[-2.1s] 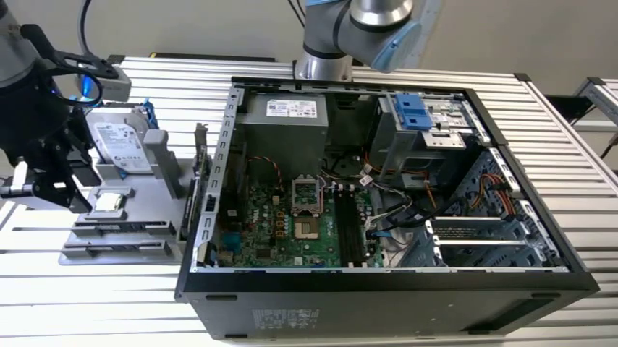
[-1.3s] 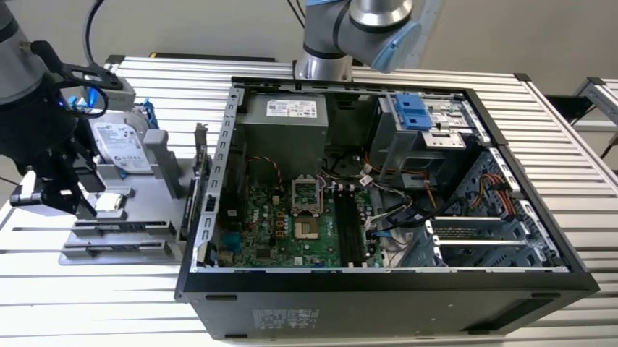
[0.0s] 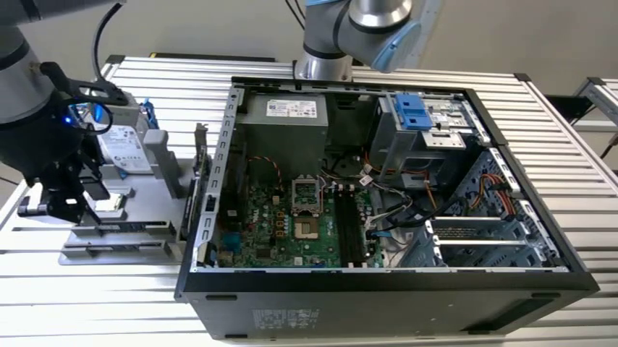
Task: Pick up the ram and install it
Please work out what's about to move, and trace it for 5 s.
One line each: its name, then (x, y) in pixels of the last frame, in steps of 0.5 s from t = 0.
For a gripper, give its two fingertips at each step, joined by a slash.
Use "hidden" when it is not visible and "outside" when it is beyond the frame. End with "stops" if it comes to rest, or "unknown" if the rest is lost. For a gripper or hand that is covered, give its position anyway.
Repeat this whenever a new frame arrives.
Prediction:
gripper: (103, 181)/(83, 235) (105, 186)/(86, 240) (106, 191)/(87, 245) (107, 196)/(88, 251) (109, 200)/(90, 255) (110, 203)/(93, 258) (111, 208)/(96, 262) (113, 212)/(98, 266) (115, 215)/(101, 269) stops

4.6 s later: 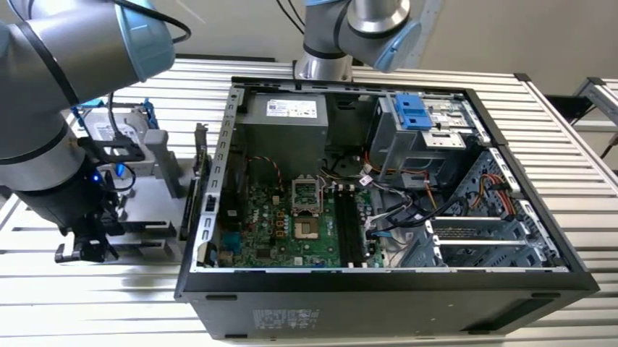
gripper: (118, 218)/(104, 271) (118, 219)/(104, 272) (118, 219)/(104, 272) (118, 219)/(104, 273) (118, 220)/(104, 273) (115, 249)/(115, 249) (115, 249)/(115, 249) (115, 249)/(115, 249) (115, 249)/(115, 249) (115, 248)/(115, 248) (112, 244)/(112, 244)

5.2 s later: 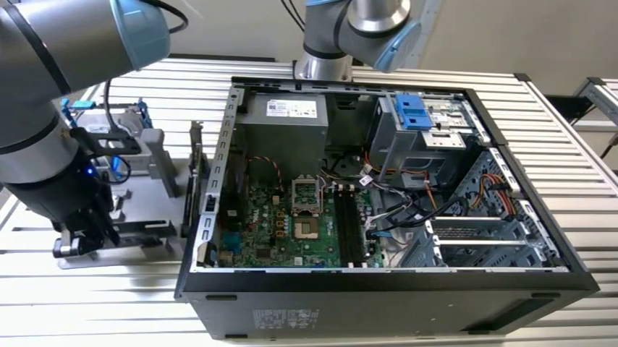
RAM stick: (109, 242) (106, 238) (102, 234) (99, 230) (96, 227) (93, 223) (90, 220) (86, 215) (82, 211) (79, 206) (74, 200)
gripper: (110, 243)/(110, 243) (107, 239)/(107, 239) (105, 236)/(105, 236) (101, 232)/(101, 232) (98, 228)/(98, 228) (93, 222)/(93, 222) (89, 218)/(89, 218) (85, 214)/(85, 214) (82, 210)/(82, 210) (78, 205)/(78, 205) (73, 200)/(73, 200)

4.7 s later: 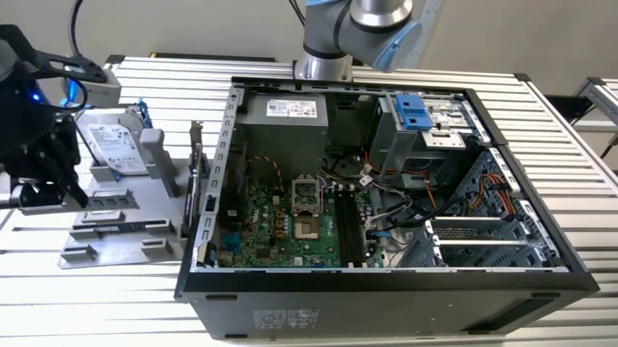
RAM stick: (77, 203) (72, 197) (66, 191) (59, 184) (54, 177) (47, 169) (44, 163) (49, 160) (54, 158) (59, 155) (68, 153)
gripper: (77, 203)/(77, 203) (71, 197)/(71, 197) (62, 186)/(62, 186) (55, 180)/(55, 180) (50, 174)/(50, 174) (42, 165)/(42, 165) (36, 158)/(36, 158) (30, 152)/(30, 152) (30, 151)/(30, 151) (51, 152)/(51, 152) (75, 152)/(75, 152)

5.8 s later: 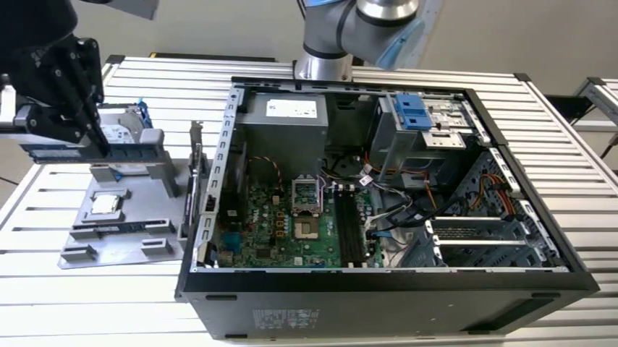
RAM stick: (93, 153) (109, 154) (125, 154) (141, 154) (155, 154) (167, 154) (179, 154) (191, 154) (211, 154) (233, 154) (253, 154)
gripper: (99, 151)/(99, 151) (118, 151)/(118, 151) (138, 152)/(138, 152) (149, 152)/(149, 152) (160, 152)/(160, 152) (168, 152)/(168, 152) (179, 152)/(179, 152) (199, 152)/(199, 152) (219, 152)/(219, 152) (240, 153)/(240, 153) (262, 153)/(262, 153)

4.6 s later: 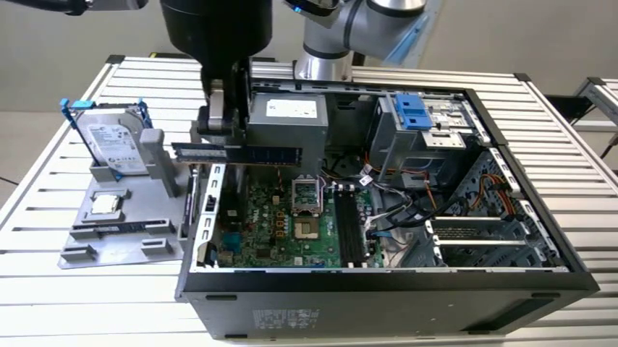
RAM stick: (238, 154) (257, 154) (277, 154) (298, 154) (319, 155) (340, 156) (359, 156) (377, 157) (392, 157) stops
gripper: (245, 153)/(245, 153) (266, 153)/(266, 153) (285, 153)/(285, 153) (305, 153)/(305, 153) (326, 155)/(326, 155) (345, 156)/(345, 156) (361, 157)/(361, 157) (379, 157)/(379, 157) (393, 157)/(393, 157) stops

